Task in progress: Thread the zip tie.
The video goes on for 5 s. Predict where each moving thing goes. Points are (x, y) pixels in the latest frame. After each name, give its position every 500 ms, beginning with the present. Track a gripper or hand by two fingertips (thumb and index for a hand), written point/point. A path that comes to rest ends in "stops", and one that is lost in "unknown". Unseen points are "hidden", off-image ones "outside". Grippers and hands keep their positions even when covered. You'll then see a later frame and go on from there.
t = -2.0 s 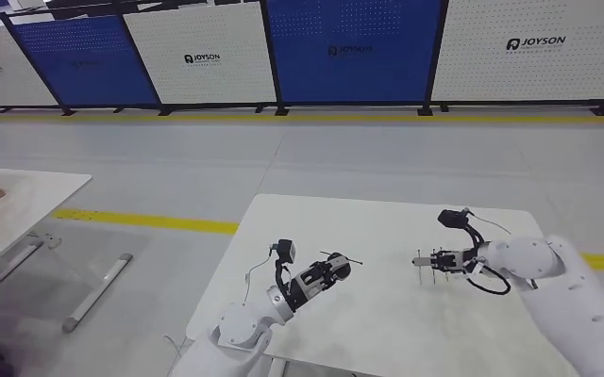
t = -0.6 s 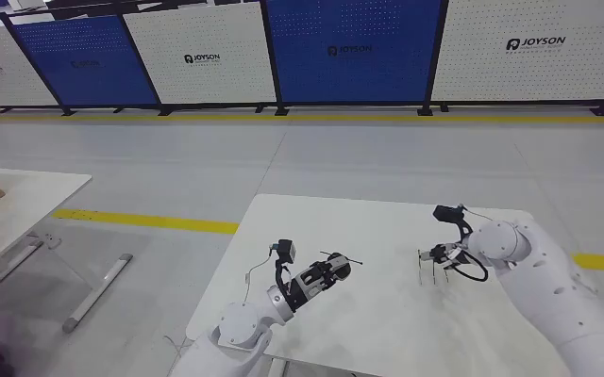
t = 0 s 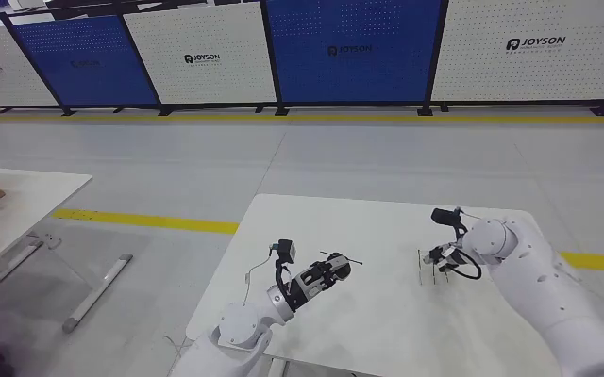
black zip tie: (434, 267) (434, 267) (433, 266) (432, 265) (431, 265) (431, 265) (432, 264) (432, 263) (434, 261) (437, 259) (443, 253)
robot's right gripper: (421, 261)/(438, 264) (421, 264)/(436, 267) (423, 266)/(433, 268) (429, 267)/(430, 267) (428, 265)/(429, 266) (429, 266)/(429, 266) (426, 266)/(427, 266) (428, 265)/(429, 265) (430, 261)/(431, 261) (429, 261)/(429, 261) (441, 250)/(441, 250)

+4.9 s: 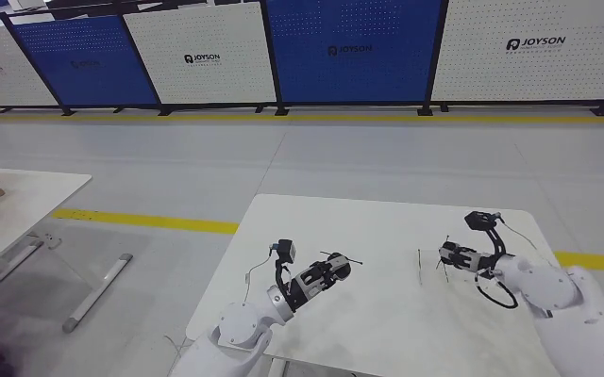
black zip tie: (342, 257) (342, 257) (342, 257) (342, 257) (349, 256) (354, 258) stops
black zip tie: (443, 253) (444, 257) (446, 256) (444, 257) (442, 258) (440, 259) (431, 258) (430, 256) (430, 254) (426, 254) (407, 254)
robot's left gripper: (348, 256)/(348, 256) (348, 256)/(348, 256) (348, 256)/(348, 256) (348, 256)/(348, 256) (355, 252)/(355, 252) (360, 255)/(360, 255) stops
robot's right gripper: (438, 251)/(438, 251) (440, 257)/(440, 257) (445, 247)/(445, 247) (436, 254)/(436, 254) (436, 255)/(436, 254) (436, 255)/(436, 254) (423, 253)/(424, 253) (428, 250)/(428, 250) (426, 250)/(426, 250) (426, 250)/(426, 250) (405, 249)/(405, 249)

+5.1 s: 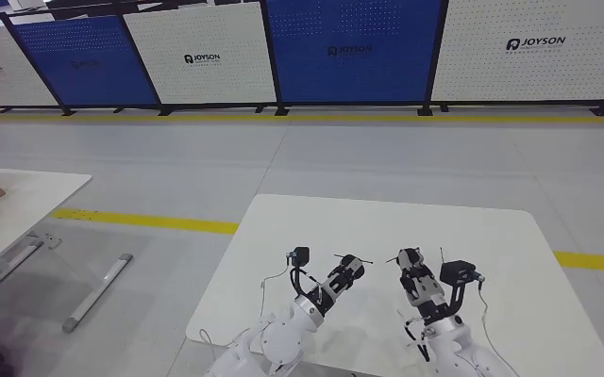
black zip tie: (403, 254) (395, 256) (389, 257) stops
robot's right gripper: (399, 249)/(399, 249) (395, 250)/(395, 250) (385, 251)/(386, 251) stops

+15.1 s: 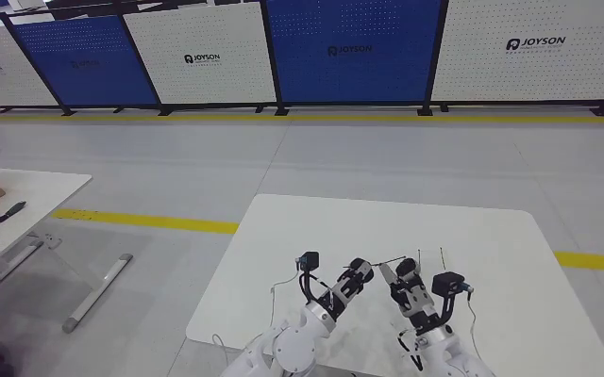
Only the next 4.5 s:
robot's right gripper: (380, 264)/(401, 260) (371, 281)/(406, 273) (387, 278)/(422, 272) (382, 277)/(427, 270) (383, 277)/(428, 271) (380, 283)/(427, 269) (376, 281)/(419, 269) (378, 281)/(421, 269) (378, 278)/(420, 267) (380, 273)/(399, 267)

